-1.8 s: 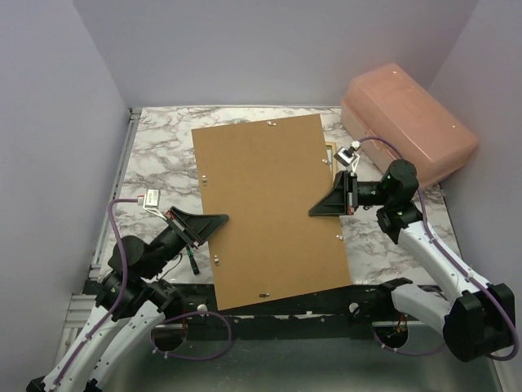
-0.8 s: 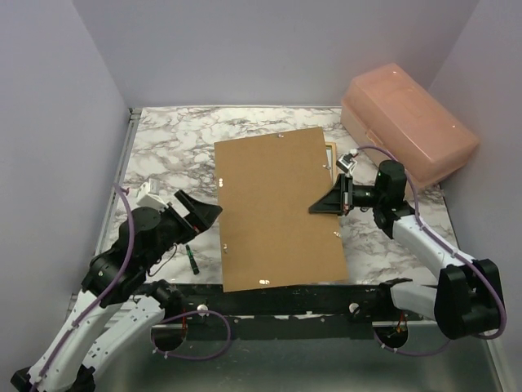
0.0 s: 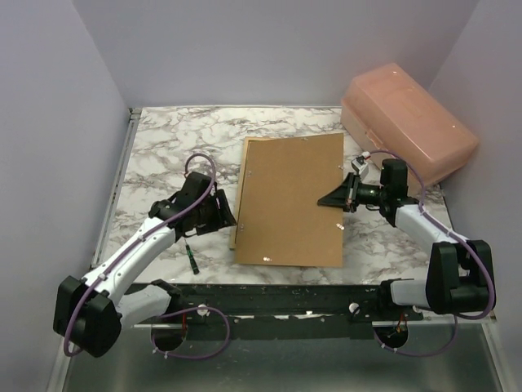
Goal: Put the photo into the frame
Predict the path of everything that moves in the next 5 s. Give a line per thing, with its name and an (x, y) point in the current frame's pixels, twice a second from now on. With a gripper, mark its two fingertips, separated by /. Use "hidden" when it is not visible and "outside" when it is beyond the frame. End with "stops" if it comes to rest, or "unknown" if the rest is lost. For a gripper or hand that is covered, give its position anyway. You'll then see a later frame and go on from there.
brown backing board: (290, 201) (296, 207) (296, 206) (295, 204) (296, 205) (295, 206) (293, 207) (291, 208) (285, 214) (280, 217) (278, 219)
wooden picture frame: (287, 194) (287, 194) (288, 198) (289, 209) (281, 221) (278, 224) stops
robot's left gripper: (218, 227)/(235, 222) (230, 232)/(240, 229) (238, 230)/(240, 229) (238, 247)/(240, 246) (228, 263)/(230, 263) (216, 270)/(233, 265) (212, 268)/(231, 263) (209, 266)/(221, 262) (213, 265)/(221, 262) (217, 264)/(222, 262) (218, 263)/(223, 262)
robot's right gripper: (319, 202)/(319, 202) (322, 207)/(322, 208) (322, 206)/(322, 206) (322, 201)/(322, 201) (322, 203)/(322, 203) (322, 204)/(322, 205) (321, 204)/(321, 204) (316, 204)/(316, 204) (309, 209)/(309, 209) (305, 212)/(305, 212) (303, 216)/(303, 216)

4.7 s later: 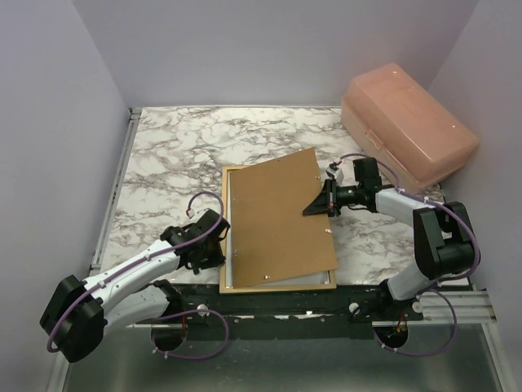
robot's left gripper: (218, 264)/(223, 262) (219, 263)/(223, 262) (219, 263)/(224, 262) (220, 263)/(224, 262) (222, 262)/(226, 261) (225, 261)/(228, 260) (226, 261)/(229, 260) (221, 262)/(230, 259) (216, 254)/(234, 250) (214, 257)/(232, 252) (216, 257)/(232, 253)
robot's right gripper: (304, 213)/(304, 213) (300, 218)/(300, 218) (300, 220)/(301, 222) (299, 224)/(302, 227) (298, 213)/(300, 215) (297, 202)/(298, 203) (296, 204)/(297, 205) (293, 211)/(306, 218) (290, 211)/(310, 218) (294, 210)/(316, 216) (290, 213)/(314, 215)

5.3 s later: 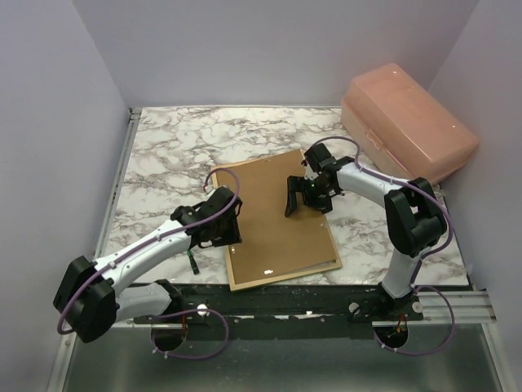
robot's left gripper: (232, 241)/(240, 240) (244, 238)/(248, 237) (245, 238)/(248, 238) (247, 238)/(249, 237) (249, 238)/(252, 237) (249, 237)/(252, 236) (225, 233)/(251, 226) (213, 253)/(236, 244) (221, 239)/(244, 232) (218, 238)/(241, 232) (217, 239)/(239, 233)
robot's right gripper: (287, 215)/(311, 217) (284, 216)/(308, 218) (286, 216)/(311, 217) (290, 215)/(315, 215) (301, 211)/(328, 211) (312, 207)/(339, 208) (316, 226)/(340, 231) (323, 229)/(334, 232) (323, 234)/(327, 235) (307, 242)/(327, 244) (306, 205)/(327, 209)

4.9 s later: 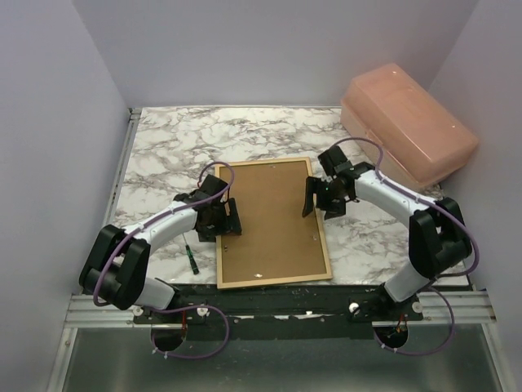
robot's right gripper: (305, 214)/(326, 217) (309, 194)/(325, 198) (310, 186)/(323, 190) (310, 188)/(322, 191) (297, 197)/(317, 199) (306, 180)/(318, 183) (313, 186)/(324, 188) (310, 190)/(321, 190) (307, 200)/(317, 199) (308, 216)/(320, 216) (308, 222)/(330, 223)

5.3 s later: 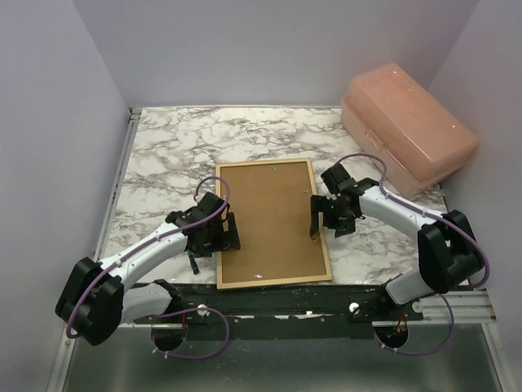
robot's right gripper: (312, 233)/(335, 235) (314, 250)/(330, 251) (306, 249)/(328, 249) (308, 244)/(327, 244) (306, 234)/(328, 233) (306, 228)/(326, 227) (305, 229)/(326, 228) (309, 234)/(330, 232) (318, 233)/(323, 233) (310, 231)/(327, 231) (303, 232)/(326, 234)

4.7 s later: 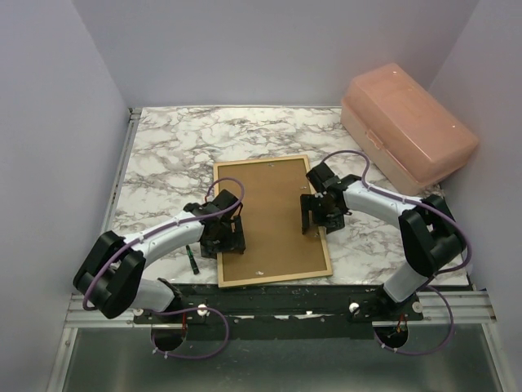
robot's left gripper: (218, 256)/(242, 251) (214, 254)/(237, 248) (223, 247)/(230, 246) (224, 247)/(225, 247) (215, 251)/(237, 245) (217, 254)/(238, 246) (219, 252)/(240, 244) stops
robot's right gripper: (305, 230)/(328, 231) (303, 232)/(326, 234) (303, 233)/(326, 234) (303, 232)/(326, 234) (303, 235)/(328, 237) (311, 213)/(335, 220) (299, 182)/(321, 188) (303, 179)/(320, 184) (306, 182)/(319, 185) (311, 184)/(318, 185) (311, 191)/(326, 193)

